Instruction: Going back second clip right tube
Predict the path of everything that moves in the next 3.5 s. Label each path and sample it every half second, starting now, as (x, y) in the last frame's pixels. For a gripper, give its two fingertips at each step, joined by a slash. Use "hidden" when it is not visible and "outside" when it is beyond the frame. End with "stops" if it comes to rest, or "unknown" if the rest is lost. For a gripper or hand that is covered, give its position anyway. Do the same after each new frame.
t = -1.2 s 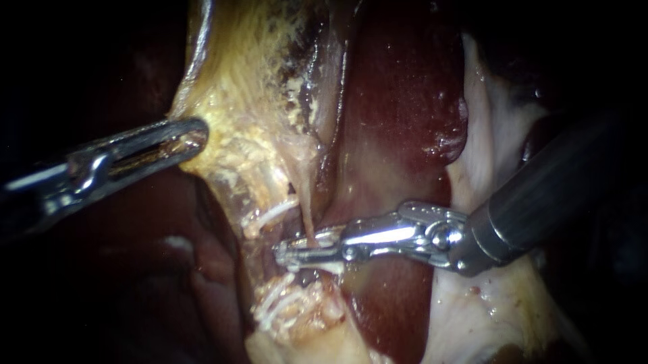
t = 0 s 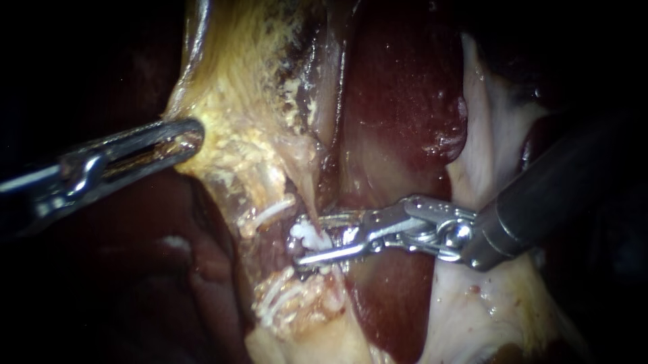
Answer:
white surgical clip: (312, 237) (306, 250) (309, 248) (310, 247) (310, 248) (315, 249) (324, 249) (331, 250)
yellowish gallbladder with tubes: (258, 119) (258, 121) (258, 121) (258, 121) (258, 121) (268, 123) (285, 126) (302, 126)
left gripper: (202, 127)/(199, 143) (203, 127)/(200, 143) (203, 128)/(200, 143) (202, 128)/(199, 144) (202, 129)/(199, 144) (222, 133)/(219, 147) (257, 139)/(254, 152) (290, 135)/(286, 150)
right gripper: (299, 219)/(297, 262) (278, 240)/(274, 288) (293, 230)/(291, 279) (336, 208)/(338, 259) (369, 182)/(375, 241) (380, 170)/(388, 236) (387, 169)/(396, 237) (387, 169)/(395, 238)

